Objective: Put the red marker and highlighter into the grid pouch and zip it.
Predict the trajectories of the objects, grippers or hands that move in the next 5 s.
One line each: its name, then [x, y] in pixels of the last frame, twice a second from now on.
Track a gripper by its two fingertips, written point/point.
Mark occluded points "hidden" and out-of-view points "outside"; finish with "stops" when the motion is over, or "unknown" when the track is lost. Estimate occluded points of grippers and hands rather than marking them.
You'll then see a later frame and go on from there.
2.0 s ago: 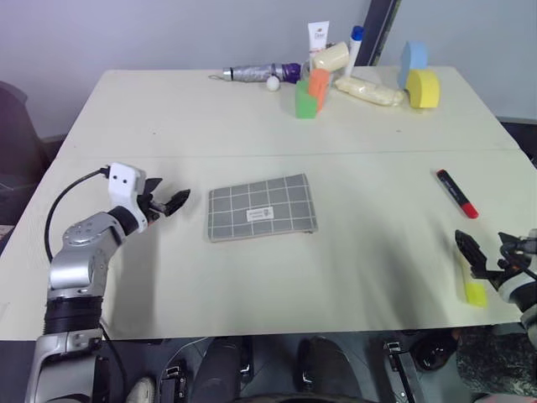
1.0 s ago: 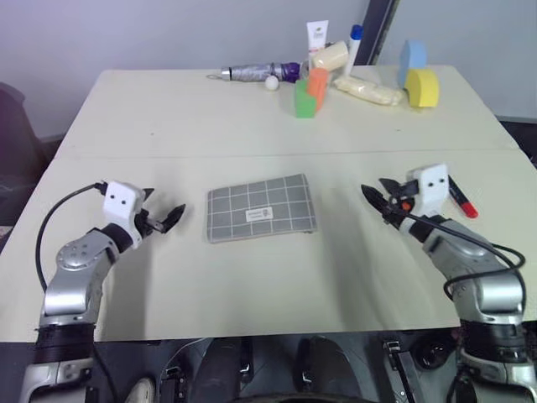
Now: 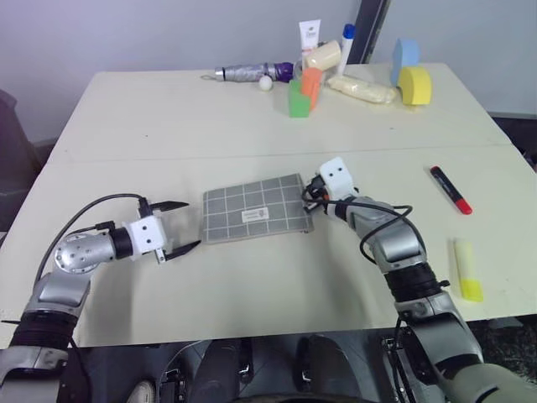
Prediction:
gray grid zipper pouch: [256, 209] [247, 211] [241, 214] [242, 210] [268, 183] [286, 167] [296, 171] [307, 175] [316, 176] [309, 177] [303, 178]
left gripper: [190, 204]/[201, 241] [205, 202]/[207, 243] [214, 206]/[214, 248] [229, 231]/[226, 238] [251, 198]/[251, 201] [265, 180]/[268, 181] [274, 186]/[276, 188] [282, 193]/[285, 194] [289, 198]/[292, 200] [285, 194]/[288, 198] [281, 191]/[284, 196]
right gripper: [305, 209]/[311, 188] [292, 210]/[298, 186] [287, 213]/[292, 189] [304, 200]/[308, 177] [314, 181]/[333, 166] [315, 168]/[341, 157] [303, 184]/[320, 176] [290, 201]/[300, 195] [297, 215]/[303, 210] [365, 218]/[378, 206] [432, 220]/[453, 201]

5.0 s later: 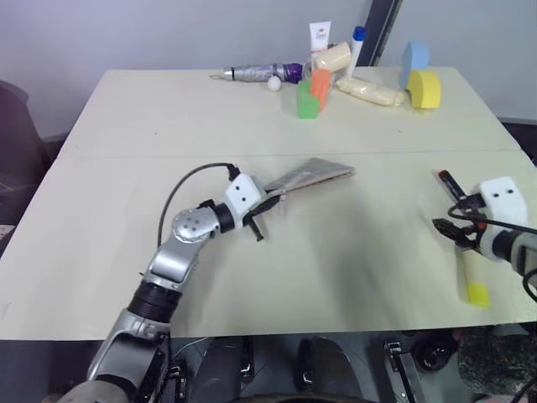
gray grid zipper pouch: [303, 178] [316, 181] [319, 181] [301, 175] [292, 176] [291, 180] [290, 185] [296, 206] [303, 209] [309, 194] [312, 187]
yellow highlighter: [474, 275] [459, 262] [440, 245] [378, 208] [343, 194] [344, 200] [344, 205] [326, 224] [313, 221] [319, 201] hidden
left gripper: [281, 191]/[284, 196] [289, 194]/[293, 199] [292, 193]/[295, 198] [275, 189]/[279, 194] [267, 190]/[271, 196] [269, 196]/[272, 202] [270, 201]/[273, 208] [279, 224]/[278, 231] [282, 225]/[281, 232] [283, 209]/[285, 215] [288, 203]/[292, 208]
right gripper: [432, 220]/[453, 201] [438, 242]/[456, 228] [435, 254]/[445, 244] [378, 223]/[389, 212] [345, 210]/[357, 199] [347, 215]/[359, 204] [350, 220]/[362, 209] [333, 236]/[340, 224] [325, 237]/[334, 217] [367, 222]/[383, 191] [434, 207]/[448, 186]

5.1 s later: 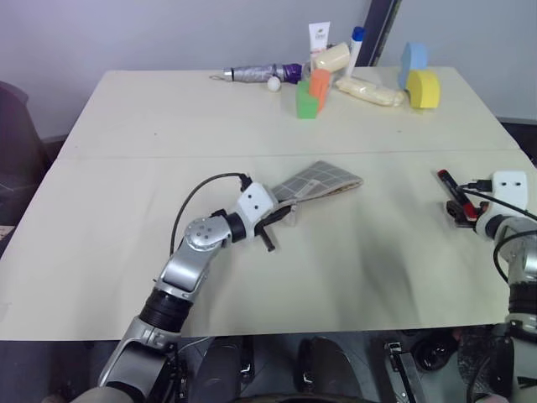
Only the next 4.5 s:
gray grid zipper pouch: [313, 186] [309, 183] [303, 181] [298, 178] [298, 178] [300, 183] [308, 200] [313, 197] [322, 162] [317, 161]
black marker with red cap: [458, 194] [429, 195] [392, 197] [356, 198] [356, 198] [354, 200] [336, 216] [319, 199] [321, 156] hidden
left gripper: [289, 202]/[293, 207] [285, 200]/[289, 204] [280, 197]/[283, 201] [274, 194]/[278, 198] [275, 196]/[279, 201] [277, 201]/[280, 206] [284, 215]/[286, 222] [293, 212]/[293, 218] [299, 173]/[302, 176] [294, 174]/[298, 176]
right gripper: [447, 204]/[461, 186] [421, 204]/[432, 188] [392, 207]/[401, 195] [362, 211]/[369, 202] [363, 209]/[370, 200] [360, 210]/[366, 202] [334, 224]/[341, 211] [316, 226]/[330, 198] [304, 206]/[319, 181] [296, 186]/[300, 183]

